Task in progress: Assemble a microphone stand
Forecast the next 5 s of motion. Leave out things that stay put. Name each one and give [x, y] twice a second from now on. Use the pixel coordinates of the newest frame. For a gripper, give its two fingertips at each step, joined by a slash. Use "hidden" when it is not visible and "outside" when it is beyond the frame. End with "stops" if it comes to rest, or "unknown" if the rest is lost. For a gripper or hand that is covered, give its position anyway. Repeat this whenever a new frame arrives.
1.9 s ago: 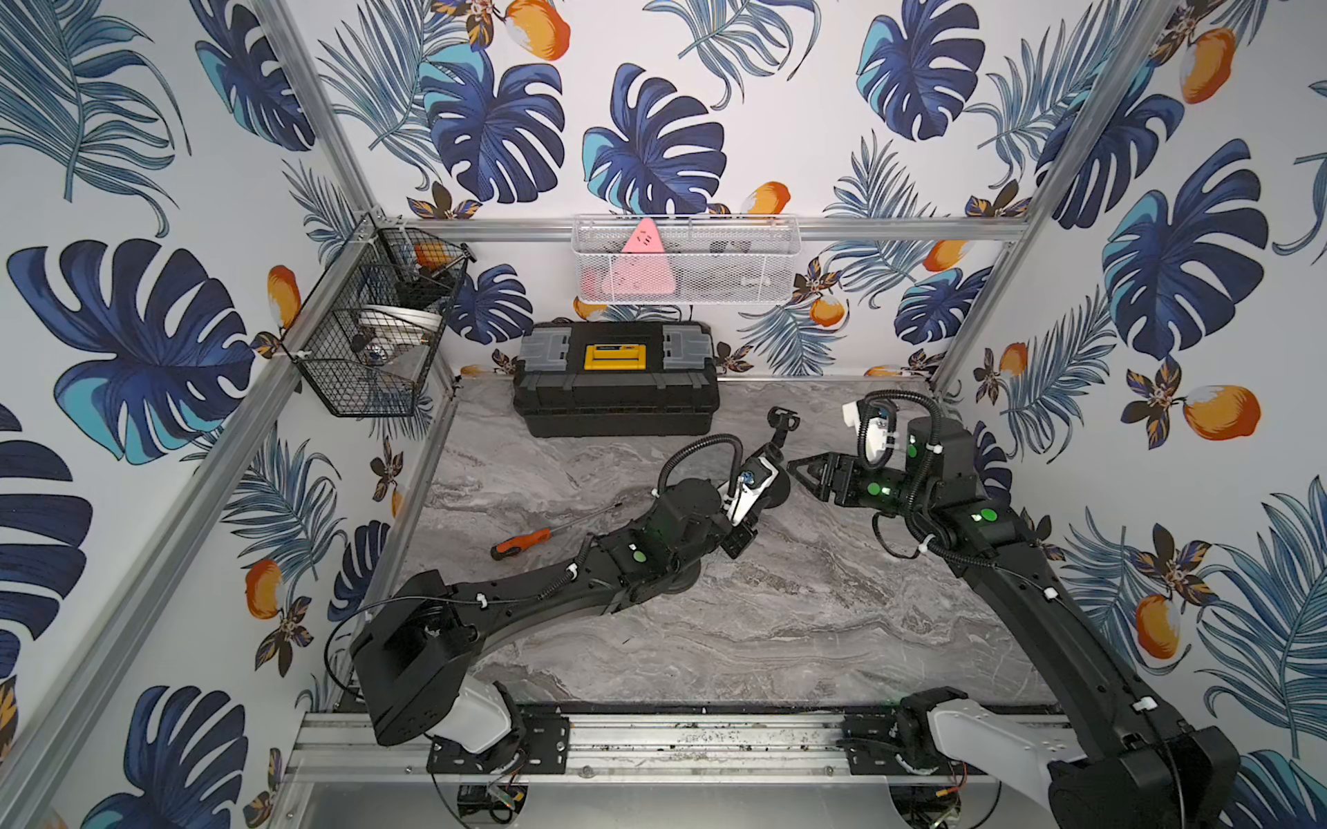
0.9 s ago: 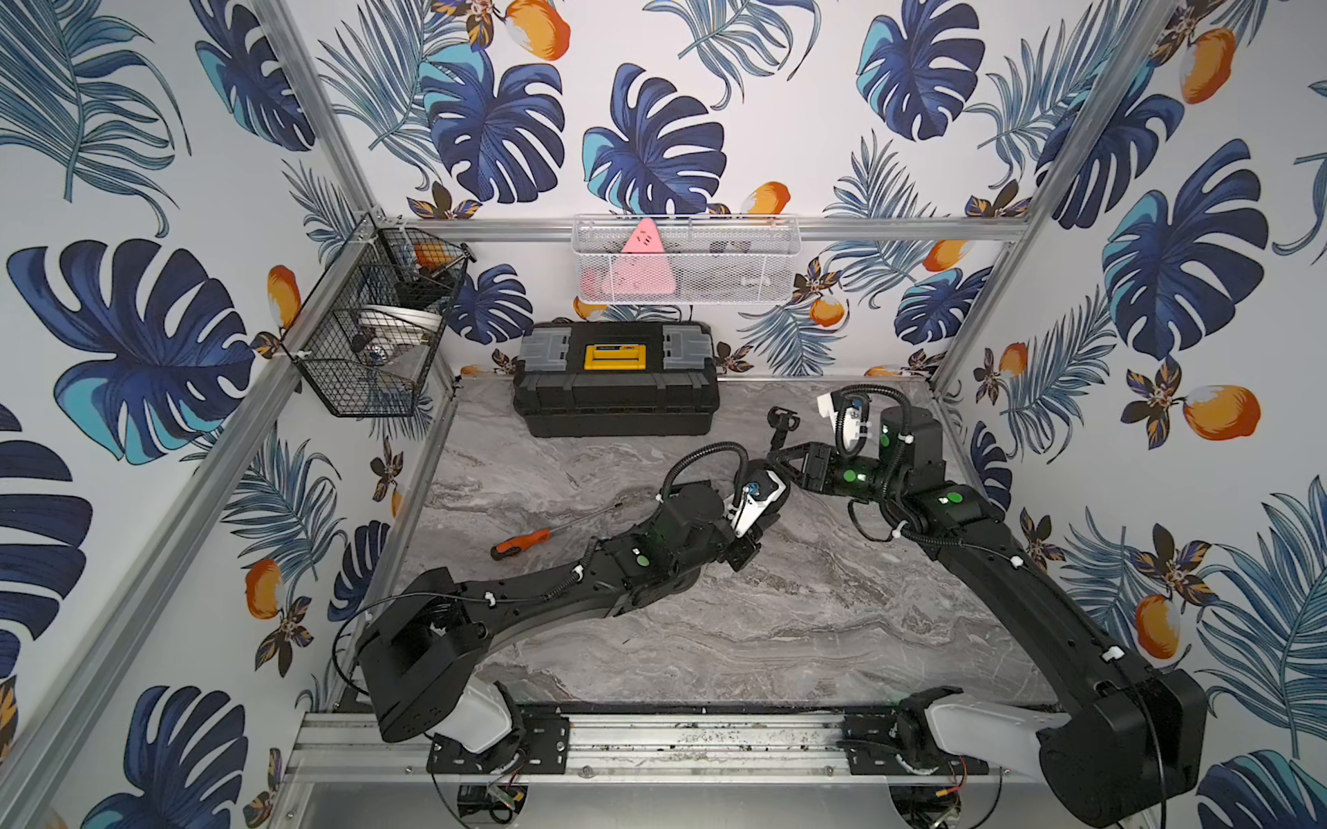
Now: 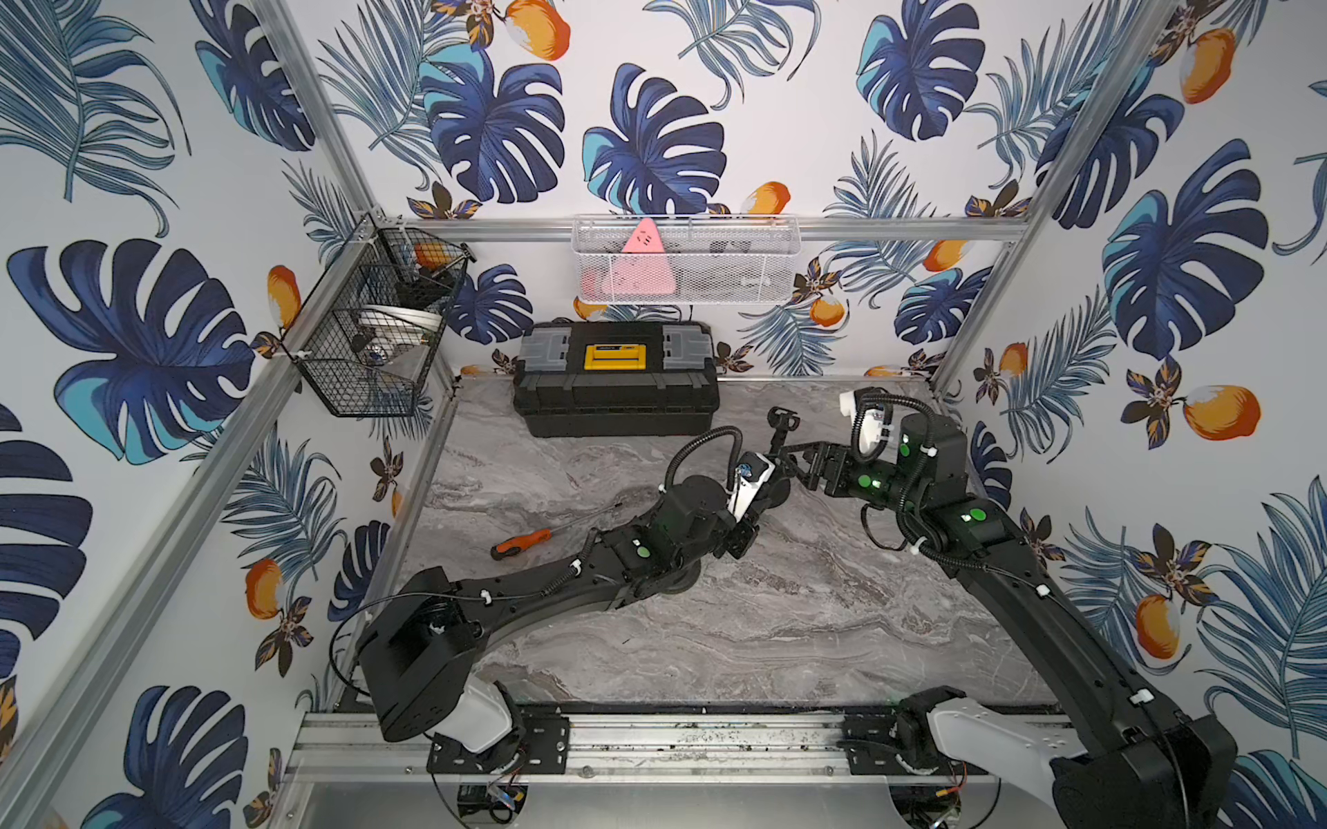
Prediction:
black stand pole: hidden hidden [769, 522] [769, 522] [769, 522] [767, 524] [774, 524] [754, 521] [719, 517] [690, 514] [687, 513]
robot's left gripper: [757, 492]/[767, 501] [757, 494]/[767, 503] [695, 482]/[736, 510] [686, 505]/[724, 531] [674, 517]/[713, 536] [673, 521]/[711, 540] [673, 523]/[711, 541] [656, 531]/[701, 547] [659, 538]/[696, 568] [662, 534]/[689, 562] [682, 534]/[698, 557]
robot's right gripper: [779, 451]/[804, 454] [768, 462]/[781, 464] [767, 440]/[779, 439] [791, 486]/[817, 496] [783, 508]/[802, 523] [777, 507]/[792, 521] [782, 512]/[789, 519] [758, 499]/[768, 501] [704, 511]/[710, 505] [687, 508]/[691, 498] [684, 501]/[687, 490]

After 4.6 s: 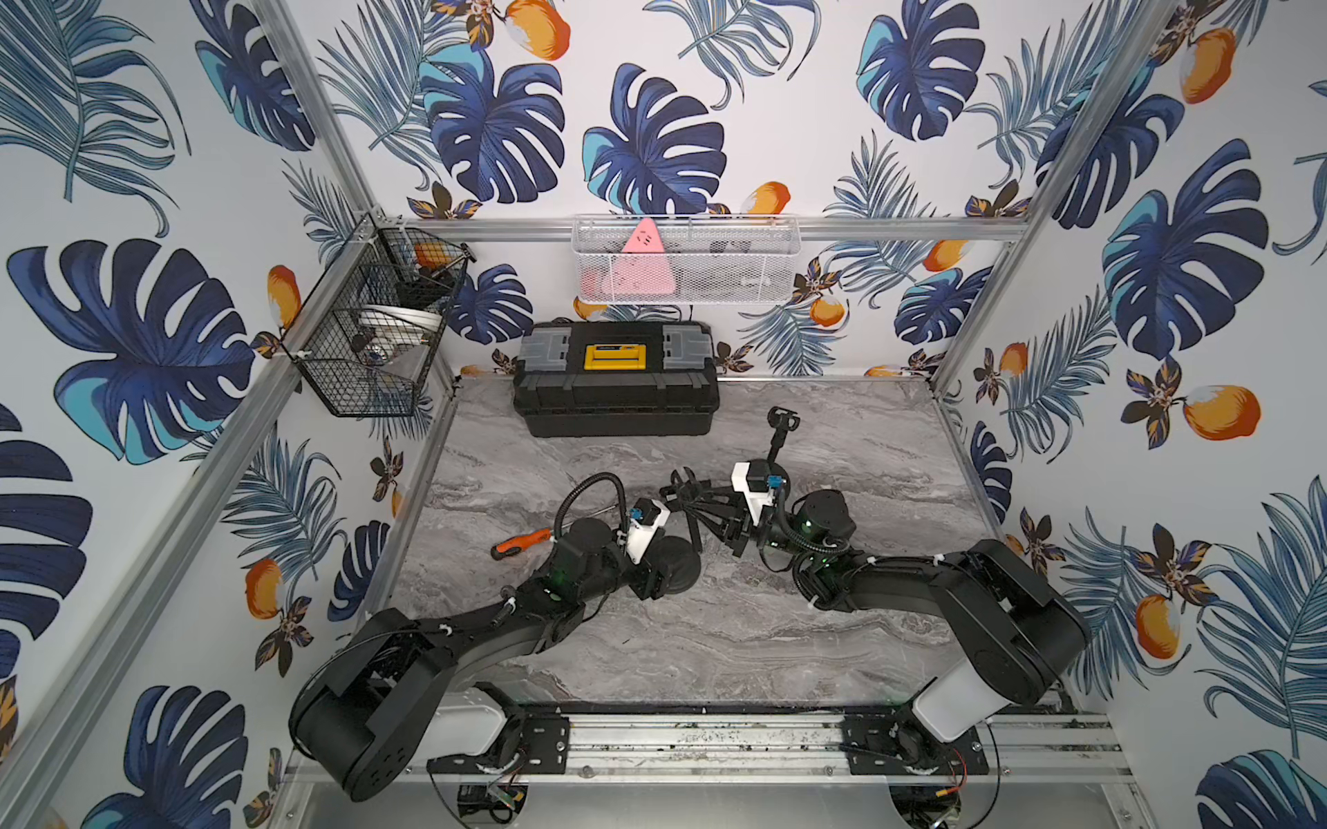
robot's left gripper: [665, 533]/[690, 559] [685, 531]/[700, 553] [699, 528]/[705, 537] [691, 524]/[696, 531] [698, 534]/[701, 541] [702, 537]/[705, 544] [691, 523]/[706, 549] [666, 535]/[686, 560] [660, 536]/[678, 555] [656, 543]/[671, 558] [662, 550]/[677, 563]
robot's right gripper: [686, 504]/[690, 494] [684, 502]/[687, 492] [687, 502]/[690, 492] [701, 515]/[715, 485] [695, 530]/[700, 511] [690, 533]/[693, 519] [688, 529]/[689, 523] [682, 531]/[684, 524] [675, 531]/[677, 525] stops

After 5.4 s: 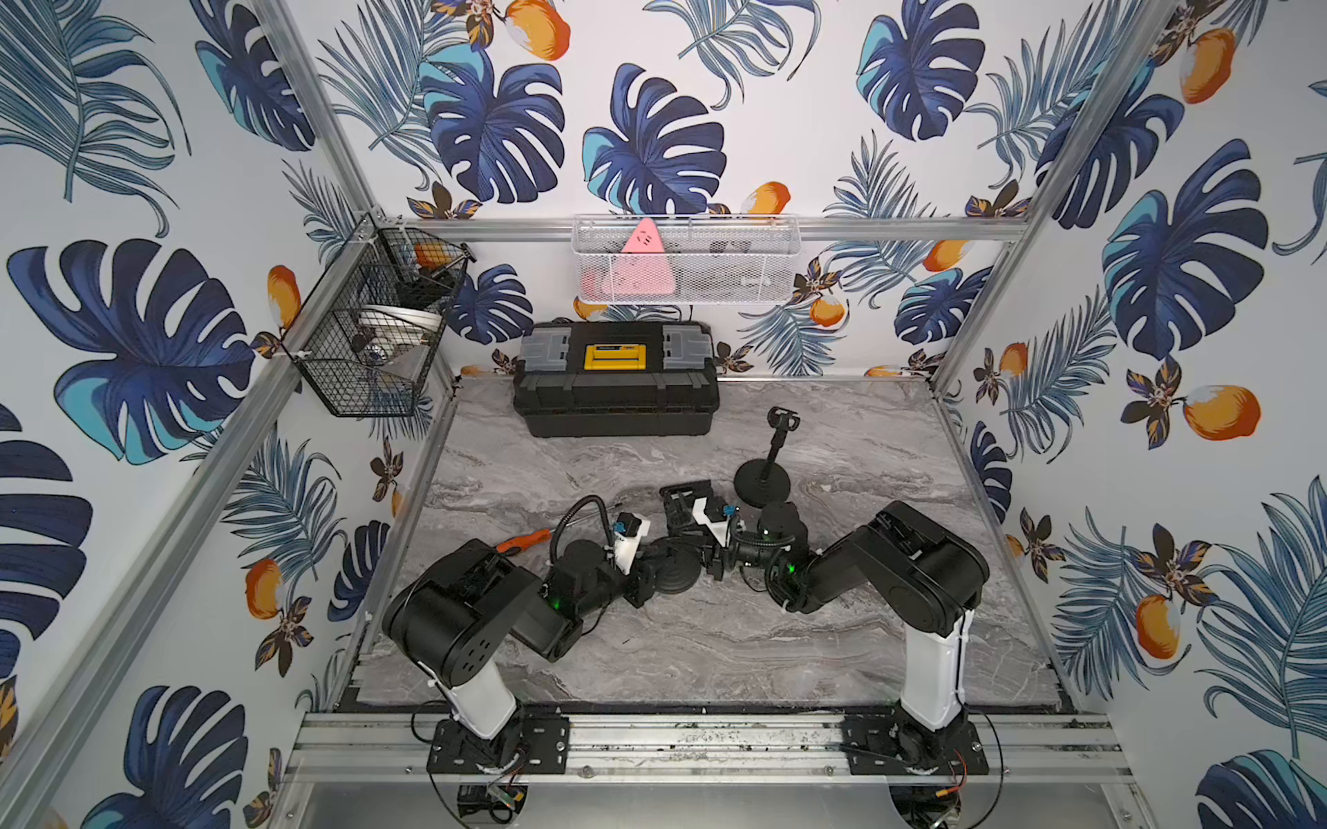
robot's left gripper: [657, 550]/[673, 562] [657, 553]/[672, 565] [668, 555]/[680, 566] [669, 553]/[680, 562] stops
robot's right gripper: [667, 540]/[669, 534] [664, 545]/[666, 538] [667, 549]/[669, 542] [665, 548]/[667, 541] [665, 546]/[667, 540] [676, 554]/[683, 535] [682, 554]/[690, 530] [687, 550]/[698, 523] [694, 554]/[707, 530] stops

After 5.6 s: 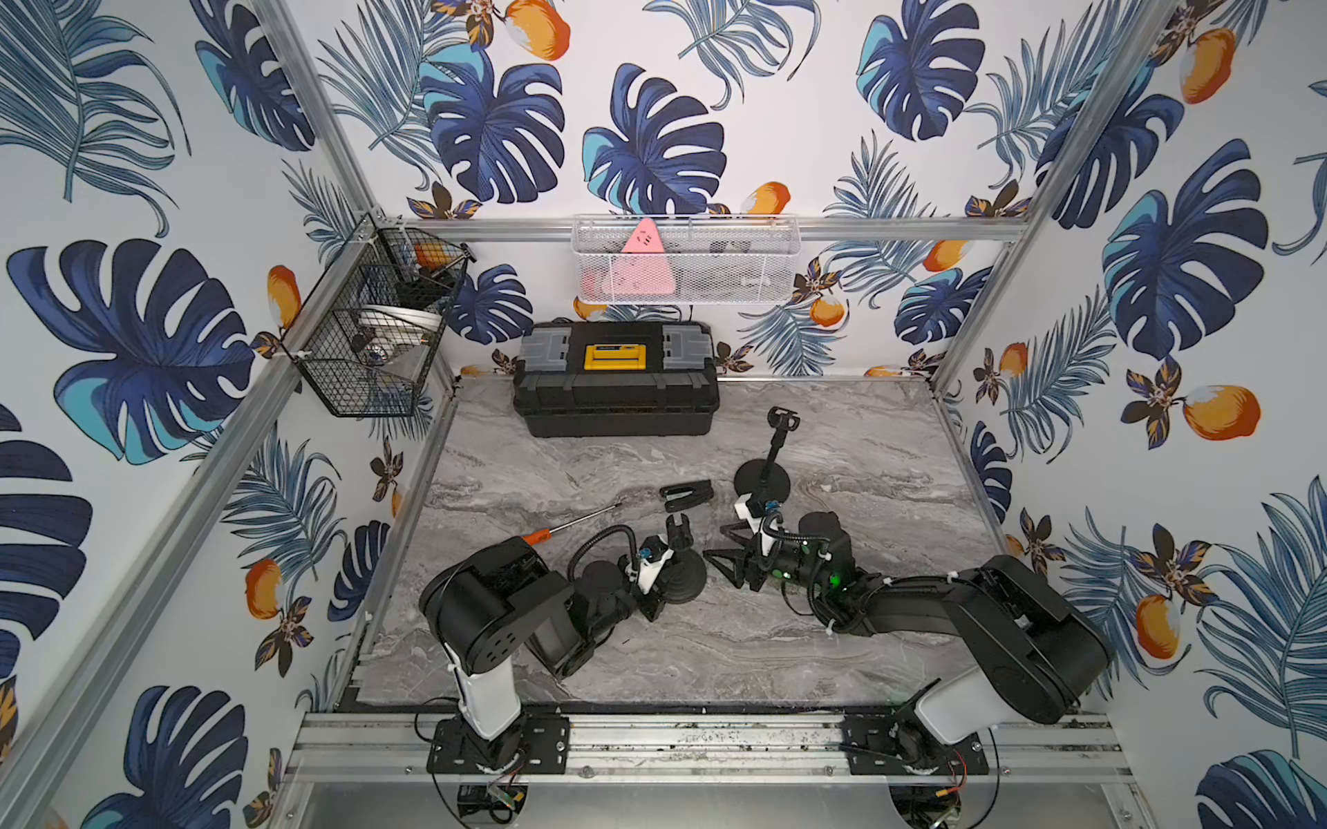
black round stand base: [680, 576] [694, 588] [707, 599] stops
black stand pole: [680, 543] [696, 554] [711, 566] stops
robot's left gripper: [677, 561]/[682, 566] [702, 580]/[706, 586] stops
robot's right gripper: [704, 552]/[721, 530] [716, 556]/[734, 534] [726, 585]/[739, 559] [724, 585]/[737, 559] [724, 586]/[738, 559] [724, 586]/[736, 562] [709, 585]/[718, 556] [703, 569]/[706, 553] [706, 569]/[709, 558] [705, 560]/[712, 551] [697, 556]/[706, 548]

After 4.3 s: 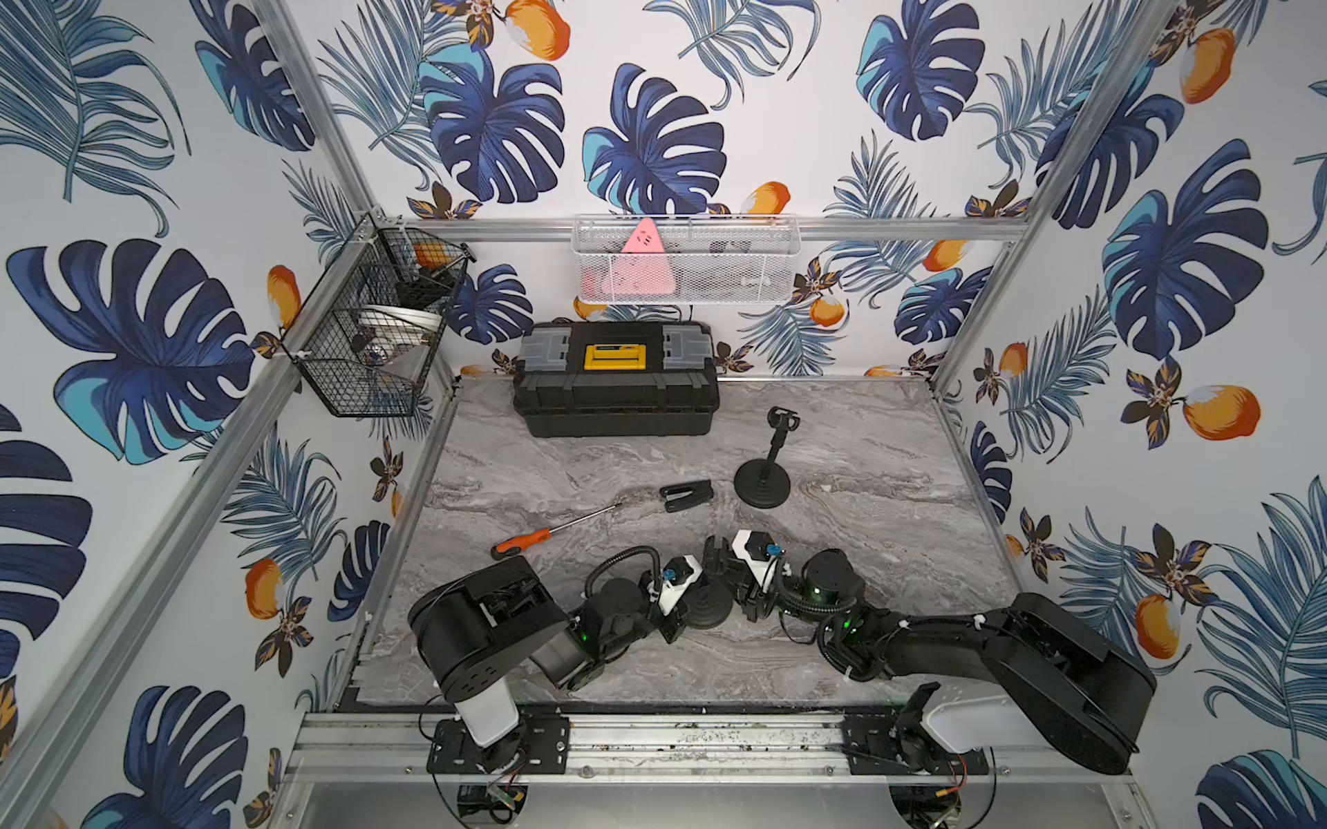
robot's right gripper: [704, 566]/[710, 556] [697, 556]/[706, 548] [701, 558]/[711, 550] [703, 559]/[712, 552] [703, 560]/[712, 553] [697, 585]/[722, 560] [730, 579]/[745, 556] [715, 584]/[722, 552] [706, 582]/[709, 551] [702, 573]/[702, 557] [698, 574]/[699, 562]

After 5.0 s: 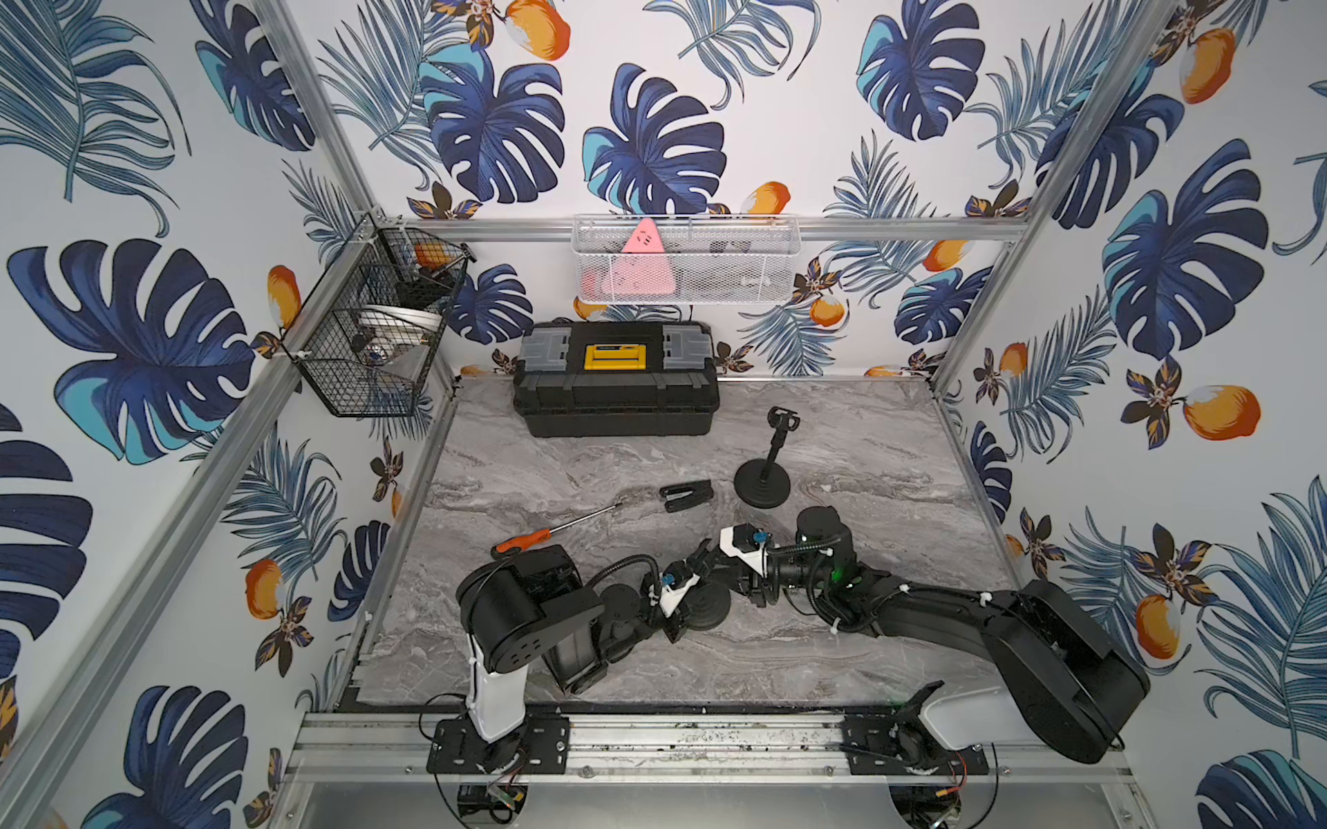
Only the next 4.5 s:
robot's right gripper: [698, 574]/[699, 562] [696, 576]/[701, 564] [686, 567]/[696, 559] [693, 586]/[722, 561] [713, 594]/[728, 564] [698, 593]/[702, 561] stops

